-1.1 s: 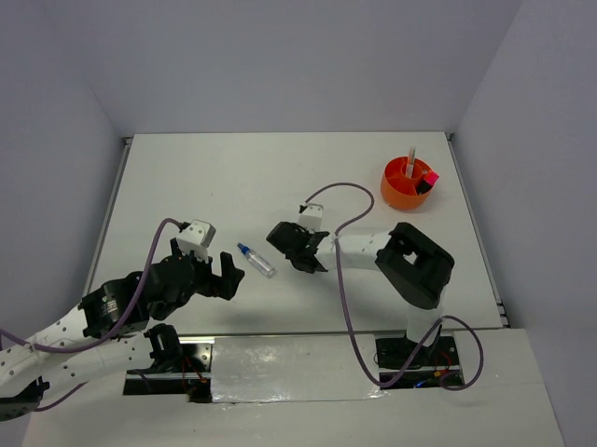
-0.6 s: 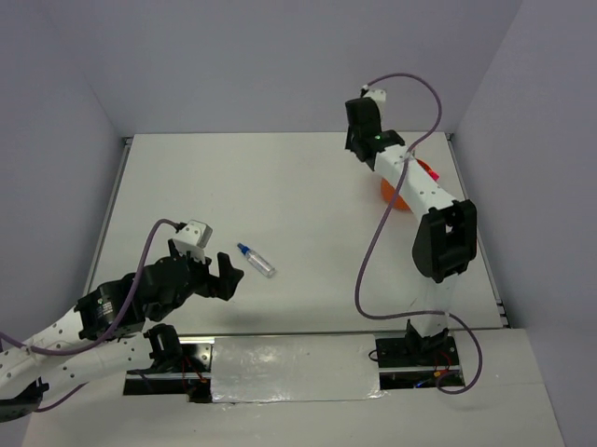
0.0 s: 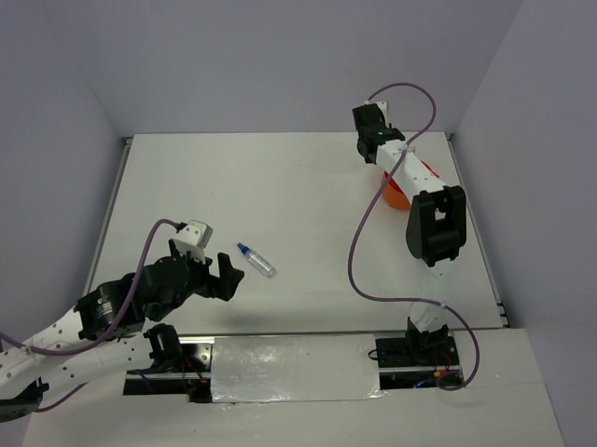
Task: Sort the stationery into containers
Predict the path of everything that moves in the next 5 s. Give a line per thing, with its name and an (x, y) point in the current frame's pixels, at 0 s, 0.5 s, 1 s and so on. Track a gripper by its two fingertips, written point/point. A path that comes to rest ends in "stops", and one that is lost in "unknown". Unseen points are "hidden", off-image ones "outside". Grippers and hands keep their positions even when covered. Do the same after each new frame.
clear spray bottle with blue cap: (257, 261) (257, 261) (257, 261) (257, 261) (257, 261) (257, 261) (257, 264) (286, 267) (303, 268) (316, 258) (354, 220)
robot's left gripper: (212, 260)/(243, 272) (213, 261)/(243, 272) (213, 260)/(243, 272) (209, 263)/(243, 263) (232, 257)/(259, 243) (241, 265)/(265, 249) (247, 265)/(256, 259) (294, 263)/(302, 269) (307, 263)/(312, 271) (306, 263)/(312, 271) (272, 231)/(299, 239)
robot's right gripper: (380, 158)/(389, 157) (388, 165)/(397, 163) (384, 165)/(405, 162) (343, 162)/(376, 158) (330, 240)/(361, 236) (325, 245)/(355, 240) (326, 242)/(355, 237) (316, 229)/(337, 229) (294, 248)/(304, 246) (299, 249)/(304, 247) (334, 217)/(341, 216)

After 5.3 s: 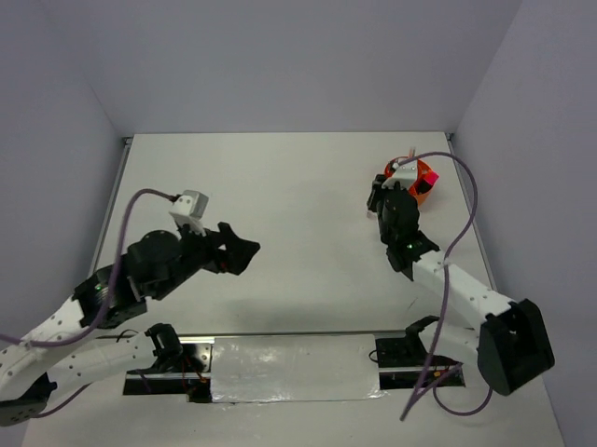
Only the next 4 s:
clear spray bottle with blue cap: (376, 197) hidden hidden hidden hidden hidden (409, 178) stops
robot's left gripper: (229, 236)/(258, 244) (202, 263)/(229, 277) (191, 264)/(213, 283) (190, 265)/(211, 285) (189, 266)/(209, 287) (187, 265)/(206, 287) (179, 243)/(215, 242) (136, 227)/(172, 213) (117, 249)/(153, 234)
robot's right gripper: (376, 181)/(384, 182) (394, 149)/(402, 150) (399, 151)/(407, 151) (400, 154)/(407, 154) (398, 157)/(408, 158) (392, 155)/(417, 158) (395, 166)/(430, 171) (393, 227)/(428, 226) (430, 241)/(469, 241)

